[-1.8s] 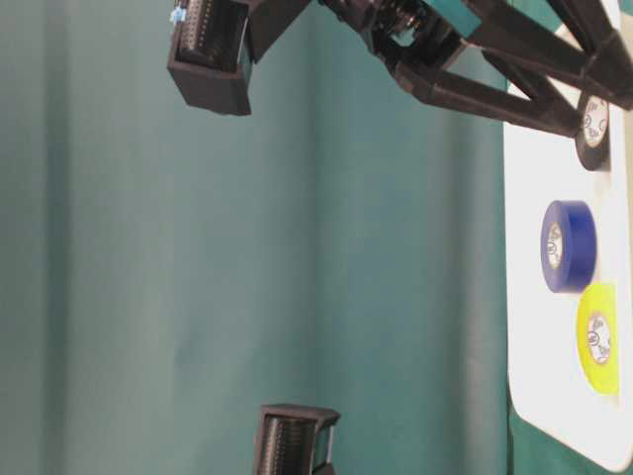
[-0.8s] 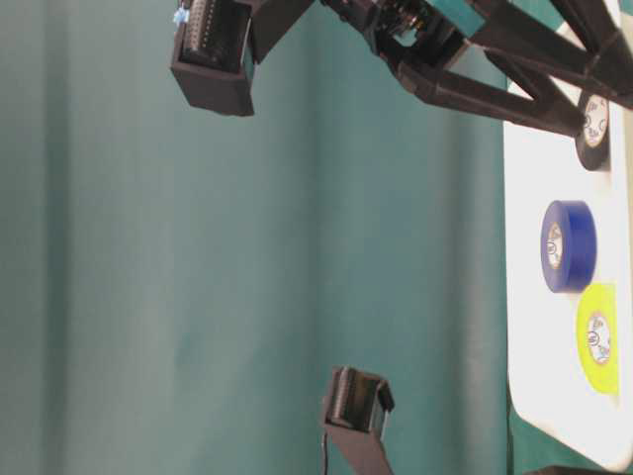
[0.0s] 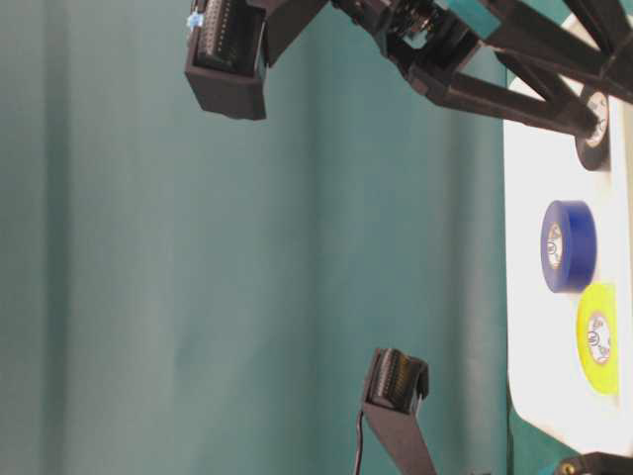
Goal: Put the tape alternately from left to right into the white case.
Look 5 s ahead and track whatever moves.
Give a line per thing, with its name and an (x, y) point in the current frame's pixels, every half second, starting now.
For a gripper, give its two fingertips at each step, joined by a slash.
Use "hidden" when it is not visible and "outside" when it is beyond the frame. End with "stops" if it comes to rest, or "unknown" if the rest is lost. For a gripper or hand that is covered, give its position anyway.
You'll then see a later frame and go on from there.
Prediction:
green tape roll: hidden hidden hidden hidden hidden (590, 444) (528, 388) (522, 348) (528, 345) (562, 346) (571, 343)
left gripper: outside outside outside outside outside outside (523, 388)/(527, 396) (521, 349)/(524, 356) (527, 346)/(530, 352) (536, 342)/(540, 346) (537, 340)/(540, 344)

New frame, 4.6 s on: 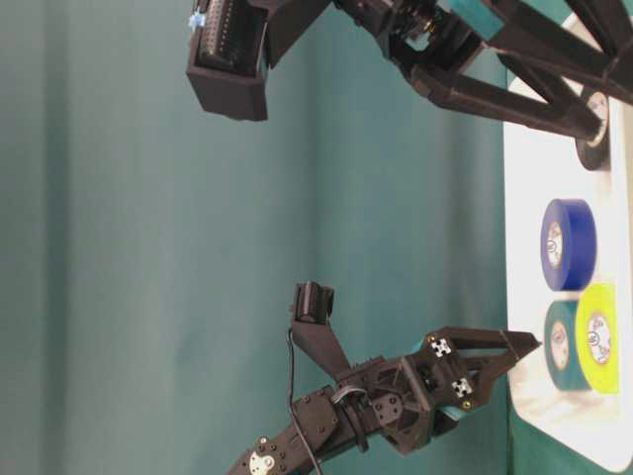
left gripper: (538, 340)/(542, 344) (536, 340)/(540, 344) (550, 342)/(555, 347) (566, 355)/(582, 366) (583, 376)/(618, 396) (590, 384)/(631, 408) stops
right gripper: (598, 132)/(631, 104) (598, 132)/(631, 104) (598, 132)/(631, 104) (600, 128)/(631, 100) (604, 123)/(631, 94) (631, 71)/(631, 32) (631, 2)/(631, 1) outside outside outside (623, 0)/(631, 0)

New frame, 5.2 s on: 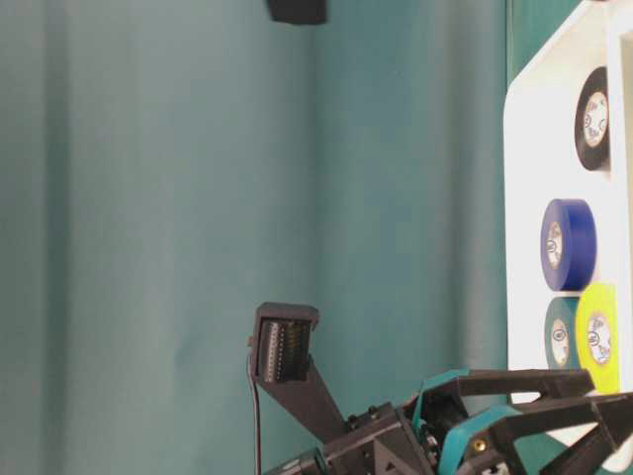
white tape roll: hidden hidden (561, 64) (530, 124) (523, 142) (543, 142) (565, 139) stops
right gripper: (623, 0)/(631, 0) (584, 29)/(596, 21) (541, 75)/(553, 63) (516, 133)/(525, 124) (512, 149)/(520, 142) (520, 151)/(528, 144) (529, 151)/(537, 142) (530, 152)/(538, 142) (518, 144)/(541, 141) (522, 121)/(567, 112) (543, 102)/(596, 78)

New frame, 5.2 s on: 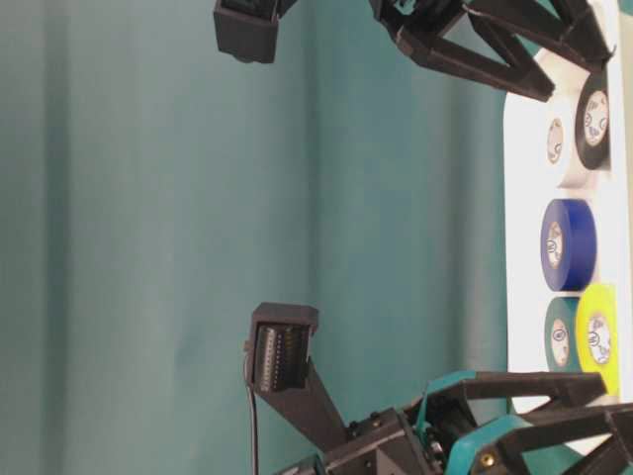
left gripper: (605, 384)/(631, 413) (631, 409)/(631, 450) (631, 396)/(631, 435) (631, 346)/(631, 366) outside outside outside outside outside (613, 343)/(614, 356) (567, 301)/(570, 311)
right gripper: (551, 94)/(607, 63) (555, 90)/(613, 58) (573, 72)/(630, 39) (585, 59)/(631, 25) (595, 47)/(631, 12) (597, 46)/(631, 11) (598, 44)/(631, 9) (599, 43)/(631, 8) (593, 43)/(631, 7) stops

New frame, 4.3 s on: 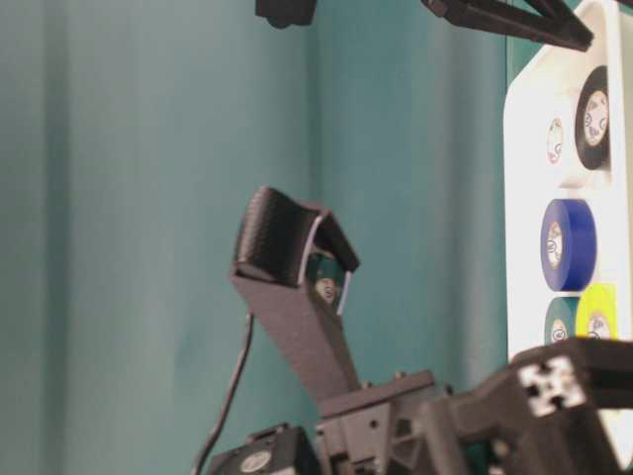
red tape roll: hidden hidden (527, 256) (544, 248) (572, 235) (601, 221) (607, 219) stops
left gripper: (631, 361)/(631, 376) (587, 319)/(589, 331) (541, 277)/(545, 286) (529, 251)/(534, 258) (541, 236)/(546, 242) (554, 222)/(558, 227) (563, 230)/(570, 236) (574, 246)/(582, 253) (620, 298)/(631, 316) (596, 350)/(631, 371) (556, 384)/(605, 413)
right gripper: (590, 43)/(631, 7) (590, 41)/(631, 5) (590, 38)/(631, 3) (589, 38)/(631, 3) (588, 39)/(631, 4) (588, 40)/(631, 5) (587, 41)/(631, 5) (587, 41)/(631, 5) (587, 41)/(631, 6) (553, 22)/(608, 0) outside

